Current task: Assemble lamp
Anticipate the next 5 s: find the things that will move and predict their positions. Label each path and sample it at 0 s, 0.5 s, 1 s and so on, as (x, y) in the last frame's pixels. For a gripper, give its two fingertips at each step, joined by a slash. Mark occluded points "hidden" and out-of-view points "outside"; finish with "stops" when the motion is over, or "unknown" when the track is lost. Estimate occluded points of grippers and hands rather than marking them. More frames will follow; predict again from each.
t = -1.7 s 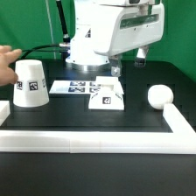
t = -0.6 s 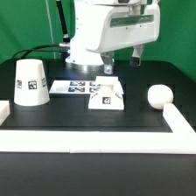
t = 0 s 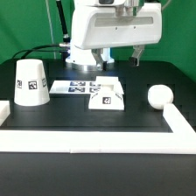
white lamp base: (107, 95) (107, 95) (107, 95) (107, 95) (107, 95) (107, 95) (106, 95) (105, 95) (107, 97) (115, 104) (128, 111)
gripper: (104, 69)/(130, 65) (100, 69)/(131, 67) (97, 71)/(129, 71) (94, 74)/(125, 73) (90, 79)/(120, 78) (90, 83)/(119, 82) (93, 84)/(117, 84) (94, 84)/(116, 84) (95, 85)/(117, 84) (103, 92)/(127, 91) (117, 100)/(143, 98)

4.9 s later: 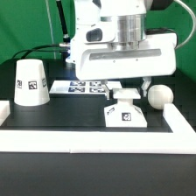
white lamp base: (126, 110) (140, 116) (152, 122) (156, 124) stops
gripper: (113, 98)/(138, 97) (127, 106)/(154, 103) (141, 113)/(170, 110) (143, 114)/(172, 111) (139, 109)/(174, 105) (133, 94)/(166, 90) (135, 83)/(167, 80) (138, 84)/(169, 81) (146, 86)/(177, 84) (146, 89)/(175, 86) (148, 87)/(178, 85)

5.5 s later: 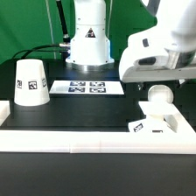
white lamp bulb: (160, 96) (160, 96) (160, 96) (160, 96) hidden hidden (151, 81) (151, 74) (148, 79) (143, 82) (140, 86)
gripper: (145, 88)/(175, 86) (143, 88)/(172, 87) (144, 91)/(173, 91) (143, 98)/(171, 98) (144, 101)/(167, 101) (142, 100)/(166, 98) (137, 82)/(161, 79) (139, 80)/(164, 76) (137, 84)/(162, 80) (131, 84)/(156, 80) (128, 88)/(153, 85)

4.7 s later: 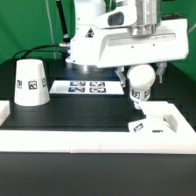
white lamp bulb: (141, 84) (140, 87) (145, 75) (149, 65) (150, 65) (151, 64) (155, 61) (158, 60) (159, 65) (159, 71) (159, 78)
gripper: (129, 86)/(155, 82) (128, 88)/(153, 86) (134, 72)/(160, 69) (136, 66)/(163, 63) (139, 63)/(166, 61) (139, 63)/(166, 61) (143, 57)/(170, 56) (145, 57)/(172, 56) (147, 62)/(174, 61) (148, 69)/(174, 68) (147, 76)/(174, 74)

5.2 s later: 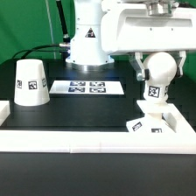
gripper: (147, 79)/(173, 77) (146, 78)/(172, 78) (143, 78)/(174, 77) (139, 71)/(171, 70) (141, 74)/(173, 71) (144, 75)/(175, 69) (143, 76)/(174, 69) (146, 75)/(172, 70) (146, 74)/(176, 71) (145, 73)/(177, 73) (147, 71)/(175, 75)

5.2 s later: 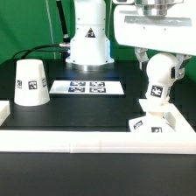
white lamp bulb: (160, 81) (159, 82) (159, 82) stops
gripper: (149, 71)/(174, 76) (150, 70)/(169, 77) (146, 70)/(173, 77) (141, 73)/(178, 75) (140, 76)/(179, 73) (144, 77)/(178, 71) (149, 78)/(171, 70) (152, 79)/(164, 70) (152, 79)/(161, 72) (151, 79)/(162, 72) (145, 78)/(169, 73)

